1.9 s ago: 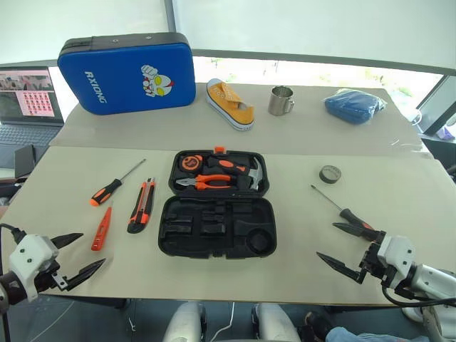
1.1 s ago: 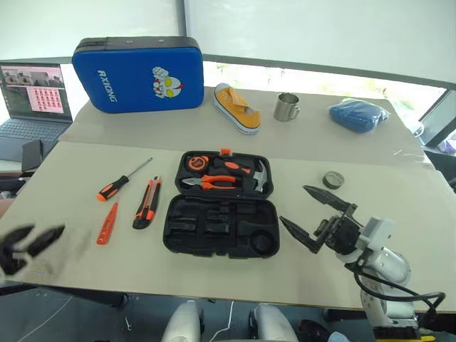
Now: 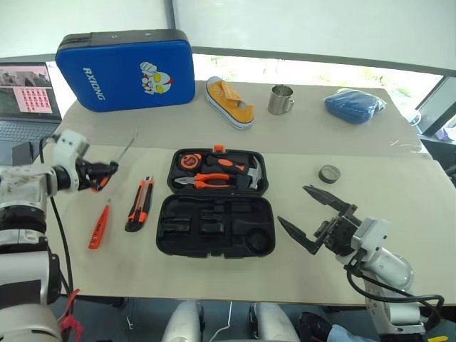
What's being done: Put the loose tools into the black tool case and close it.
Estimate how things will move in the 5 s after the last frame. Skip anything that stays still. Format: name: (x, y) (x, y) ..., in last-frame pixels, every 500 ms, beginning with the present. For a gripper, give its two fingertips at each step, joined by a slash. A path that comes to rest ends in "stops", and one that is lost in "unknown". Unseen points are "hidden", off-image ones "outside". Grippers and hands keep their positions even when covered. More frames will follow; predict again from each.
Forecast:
black and orange screwdriver: (112, 167) (199, 191) (208, 194) (217, 197) (216, 198) (215, 198) (214, 200) (213, 202) (213, 202) (211, 202) (204, 203)
black and orange screwdriver: hidden (347, 214) (351, 217) (356, 219) (352, 217) (352, 217) (350, 217) (349, 217) (348, 217) (346, 216) (298, 191)
orange and black utility knife: (140, 204) (140, 204) (145, 203) (150, 201) (147, 202) (146, 202) (145, 204) (144, 206) (143, 206) (141, 207) (134, 210)
roll of black tape: (329, 174) (328, 173) (333, 175) (338, 177) (335, 175) (335, 175) (333, 175) (330, 175) (330, 175) (328, 175) (319, 171)
black tool case: (217, 204) (217, 204) (224, 201) (232, 198) (230, 198) (230, 198) (229, 199) (227, 200) (227, 200) (225, 200) (217, 201)
left gripper: (116, 163)/(118, 168) (201, 187)/(199, 194) (210, 191)/(207, 203) (219, 196)/(215, 213) (218, 195)/(217, 202) (218, 193)/(219, 197) (188, 198)/(191, 215) (158, 203)/(162, 234) (170, 209)/(172, 248) (187, 216)/(187, 259) (167, 214)/(174, 250)
right gripper: (302, 187)/(277, 217) (299, 191)/(282, 224) (294, 194)/(278, 228) (289, 197)/(273, 232) (288, 200)/(271, 232) (290, 202)/(272, 233) (349, 234)/(324, 255) (408, 265)/(375, 278) (393, 247)/(367, 260) (364, 220)/(349, 233) (316, 192)/(310, 206)

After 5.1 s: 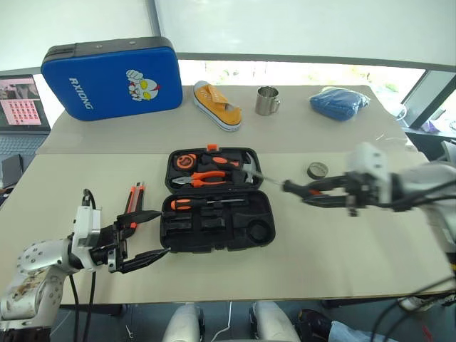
black and orange screwdriver: (202, 203) (207, 201) (208, 200) (208, 200) (207, 200) (204, 202) (208, 202) stops
black and orange screwdriver: (289, 186) (246, 200) (238, 206) (238, 208) (237, 208) (233, 209) (237, 209) stops
orange voltage tester pen: hidden (98, 227) (98, 226) (98, 226) (98, 227) (94, 231) (98, 229) (98, 229) (98, 229) (120, 184) (168, 202)
orange and black utility knife: (133, 210) (137, 207) (138, 205) (138, 205) (138, 205) (133, 209) (138, 207) stops
roll of black tape: (318, 170) hidden hidden hidden (326, 171) (321, 171) (325, 174) (325, 174) (325, 174) (329, 175) (329, 175)
black tool case: (216, 201) (221, 199) (222, 198) (222, 198) (222, 198) (217, 200) (222, 200) stops
left gripper: (162, 213)/(171, 249) (155, 220)/(165, 255) (153, 224)/(165, 259) (153, 222)/(165, 256) (153, 220)/(165, 253) (146, 214)/(161, 244) (32, 258)/(66, 263) (48, 232)/(79, 229) (90, 232)/(108, 230) (114, 186)/(123, 190) (161, 199)/(163, 210)
right gripper: (306, 186)/(302, 200) (263, 195)/(262, 209) (254, 198)/(254, 212) (242, 197)/(242, 208) (227, 199)/(227, 203) (219, 204)/(219, 207) (279, 197)/(269, 232) (278, 202)/(270, 247) (266, 199)/(260, 247) (284, 194)/(274, 239) (288, 199)/(279, 243)

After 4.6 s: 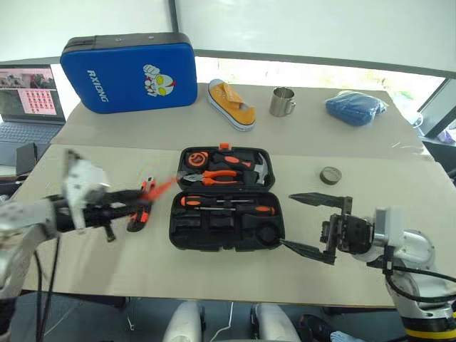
orange voltage tester pen: (151, 195) (172, 204) (194, 213) (202, 216) (203, 216) (203, 216) (202, 218) stops
roll of black tape: (331, 175) (329, 175) (328, 174) (327, 174) (329, 174) (329, 175) (327, 175) (322, 174) stops
left gripper: (142, 192)/(147, 203) (165, 200)/(167, 211) (188, 208)/(187, 220) (199, 209)/(197, 220) (203, 206)/(202, 213) (203, 208)/(203, 212) (195, 209)/(197, 215) (146, 193)/(160, 207) (121, 204)/(140, 215) (127, 207)/(145, 212) (141, 211)/(156, 215)
right gripper: (288, 196)/(279, 240) (288, 200)/(278, 244) (288, 204)/(278, 247) (287, 206)/(275, 249) (286, 207)/(275, 249) (284, 208)/(273, 249) (284, 207)/(274, 248) (291, 208)/(282, 249) (293, 192)/(280, 233) (294, 185)/(279, 227) (297, 185)/(282, 228)

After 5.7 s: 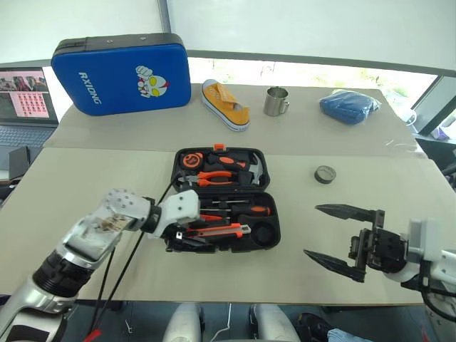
roll of black tape: (325, 175) (325, 175) (325, 175) (325, 175) (327, 176) (328, 178) (326, 176) (322, 174) (324, 172) (321, 172) (278, 222)
left gripper: (207, 225)/(212, 247) (206, 229)/(207, 247) (206, 229)/(206, 248) (213, 221)/(214, 238) (220, 224)/(221, 234) (223, 234)/(223, 238) (177, 183)/(189, 208) (154, 175)/(166, 204) (168, 181)/(177, 208) (179, 189)/(184, 221) (176, 210)/(177, 248)
right gripper: (315, 207)/(304, 250) (316, 210)/(304, 254) (314, 208)/(302, 251) (309, 207)/(297, 249) (305, 206)/(292, 248) (302, 206)/(290, 247) (353, 215)/(329, 240) (367, 172)/(340, 186) (328, 165)/(314, 181) (316, 167)/(312, 179) (279, 220)/(273, 235)

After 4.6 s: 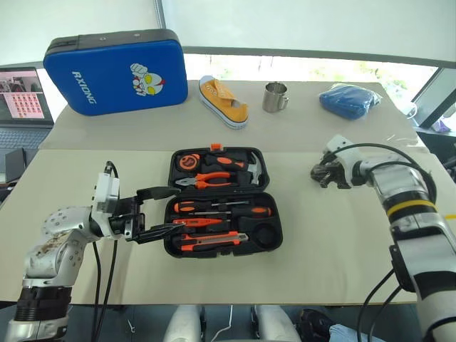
black and orange screwdriver: (237, 212) (237, 211) (237, 211) (237, 211) (236, 211) (236, 218) (237, 222) (238, 223) (237, 222) stops
orange and black utility knife: (211, 242) (212, 241) (212, 241) (212, 241) (211, 241) (207, 245) (206, 249) (206, 250) (207, 249) stops
roll of black tape: (321, 172) (267, 234) (267, 234) (266, 234) (265, 234) (263, 245) (263, 251) (263, 252) (264, 249) (264, 247) (264, 244)
left gripper: (181, 190)/(185, 224) (175, 214)/(175, 254) (158, 198)/(165, 229) (140, 182)/(155, 205) (158, 191)/(162, 197) (174, 196)/(174, 200) (154, 194)/(164, 202) (175, 183)/(177, 188) (181, 180)/(181, 184) stops
right gripper: (316, 167)/(313, 177) (269, 234)/(263, 249) (269, 223)/(268, 239) (268, 212)/(272, 229) (267, 193)/(268, 198) (268, 200)/(268, 204) (286, 200)/(282, 207) (275, 188)/(274, 193) (269, 184)/(269, 188) (267, 182)/(267, 186) (265, 180)/(265, 185)

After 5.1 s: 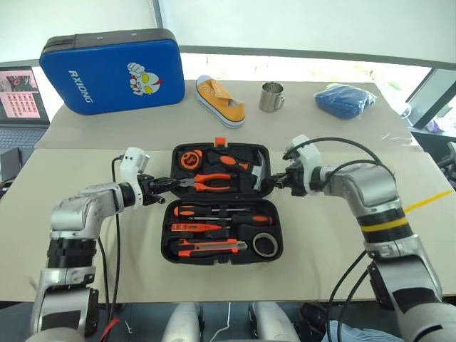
black tool case: (222, 204) (227, 204) (230, 231) (230, 231) (228, 228) (219, 217) stops
left gripper: (179, 180)/(180, 184) (165, 188)/(168, 193) (147, 219)/(160, 239) (172, 182)/(173, 185) (178, 202)/(178, 207) (167, 219)/(167, 223) (204, 185)/(204, 189) (219, 200)/(219, 204) stops
right gripper: (265, 179)/(265, 183) (281, 181)/(278, 186) (299, 210)/(293, 232) (296, 263)/(295, 266) (262, 251)/(261, 255) (261, 218)/(261, 221) (286, 229)/(285, 232) (289, 240)/(289, 243) (271, 239)/(270, 242) (256, 242)/(256, 245) (250, 234)/(249, 238)

